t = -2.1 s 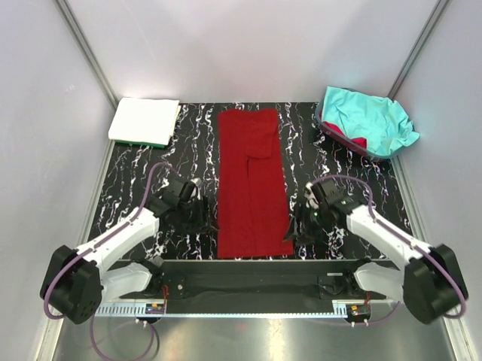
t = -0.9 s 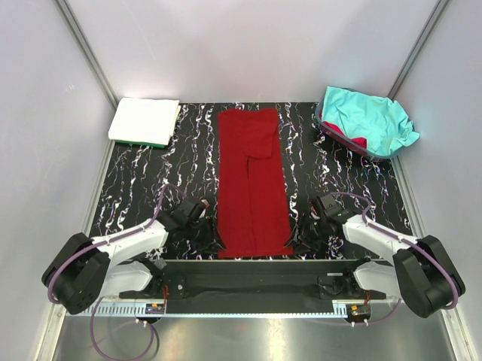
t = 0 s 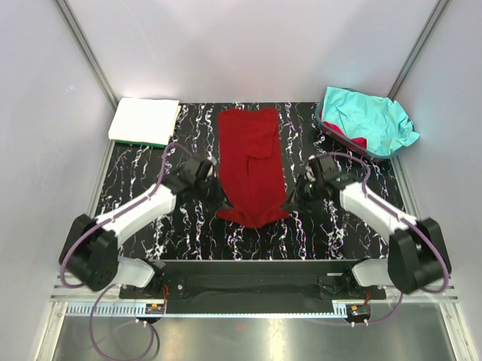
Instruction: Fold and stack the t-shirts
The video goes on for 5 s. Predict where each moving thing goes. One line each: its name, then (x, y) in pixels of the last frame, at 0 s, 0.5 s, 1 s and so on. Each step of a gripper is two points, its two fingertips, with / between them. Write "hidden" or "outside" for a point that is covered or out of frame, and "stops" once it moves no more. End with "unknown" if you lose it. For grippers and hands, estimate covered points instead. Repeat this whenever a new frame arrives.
red t-shirt: (252, 167) (251, 159) (251, 156) (252, 154) (252, 154) (252, 154) (255, 157) stops
left gripper: (232, 206)/(228, 208) (227, 169)/(224, 171) (225, 160)/(223, 162) (226, 155)/(223, 158) (227, 154)/(216, 158) (238, 179)/(230, 181) (229, 194)/(221, 197) (236, 201)/(229, 203) (240, 201)/(232, 203) (247, 187)/(240, 190) (241, 204)/(236, 207)
right gripper: (282, 206)/(285, 209) (279, 168)/(282, 170) (279, 158)/(282, 161) (279, 154)/(283, 156) (282, 151)/(292, 154) (275, 185)/(282, 186) (281, 190)/(287, 192) (261, 197)/(267, 197) (252, 201)/(258, 201) (252, 204)/(259, 203) (257, 206)/(263, 205)

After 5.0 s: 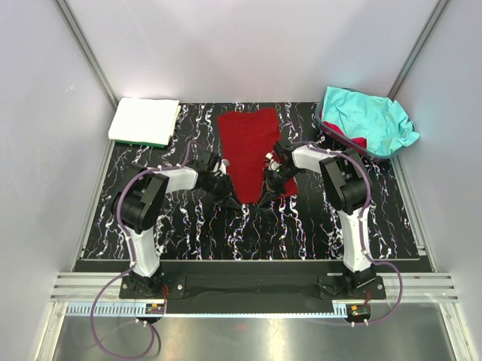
red t-shirt: (255, 157) (255, 157) (255, 157) (255, 157) (255, 157) (255, 157) (255, 157) (257, 160) (253, 186) (251, 207) (252, 200)
left gripper: (241, 205)/(236, 208) (238, 205)/(233, 208) (231, 203)/(219, 210) (234, 196)/(224, 207) (236, 196)/(226, 208) (234, 197)/(227, 207) (233, 198)/(229, 203) (229, 201)/(226, 205) (218, 227)/(215, 230) (212, 247)/(209, 250) (217, 222)/(214, 225)
right gripper: (258, 206)/(264, 205) (281, 205)/(287, 205) (288, 195)/(300, 205) (285, 191)/(297, 200) (286, 190)/(297, 199) (287, 188)/(296, 197) (288, 187)/(296, 193) (290, 194)/(294, 198) (282, 229)/(286, 231) (280, 250)/(285, 252) (278, 227)/(282, 230)

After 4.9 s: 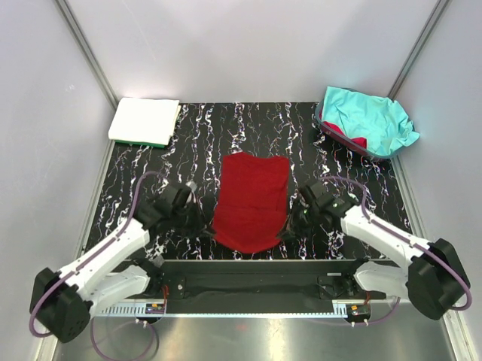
red t-shirt: (252, 203) (253, 185) (255, 175) (254, 169) (254, 165) (254, 165) (254, 165) (254, 165) (248, 160) (223, 142) (199, 125)
left gripper: (215, 232)/(212, 235) (224, 180)/(221, 182) (231, 149)/(228, 152) (230, 142)/(226, 144) (224, 139)/(218, 142) (226, 135)/(214, 141) (229, 145)/(216, 147) (230, 149)/(221, 150) (229, 143)/(221, 145) (216, 120)/(209, 123) (202, 97)/(197, 101)
right gripper: (278, 235)/(282, 238) (278, 192)/(282, 195) (283, 164)/(286, 167) (284, 151)/(288, 154) (285, 140)/(291, 146) (286, 141)/(296, 146) (284, 154)/(298, 159) (290, 167)/(306, 172) (292, 182)/(311, 185) (290, 186)/(309, 189) (288, 190)/(307, 193)

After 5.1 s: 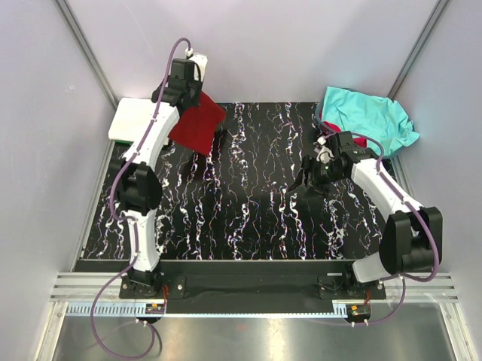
red t-shirt: (196, 123) (174, 120) (164, 118) (160, 115) (156, 116) (155, 117) (152, 119) (149, 120) (145, 123) stops
left gripper: (200, 94)/(196, 98) (182, 92)/(178, 96) (167, 90)/(163, 94) (160, 85)/(156, 90) (159, 86)/(155, 91) (156, 87)/(152, 91) (149, 89)/(144, 93) (142, 90)/(137, 95) (138, 96)/(132, 99) (152, 112)/(119, 111) (212, 155)/(195, 139)
right gripper: (288, 190)/(307, 194) (285, 185)/(301, 191) (282, 185)/(299, 190) (282, 185)/(299, 190) (282, 185)/(299, 190) (282, 185)/(299, 190) (282, 185)/(298, 189) (278, 182)/(295, 187) (273, 181)/(289, 185) (272, 184)/(289, 189) (280, 200)/(297, 214)

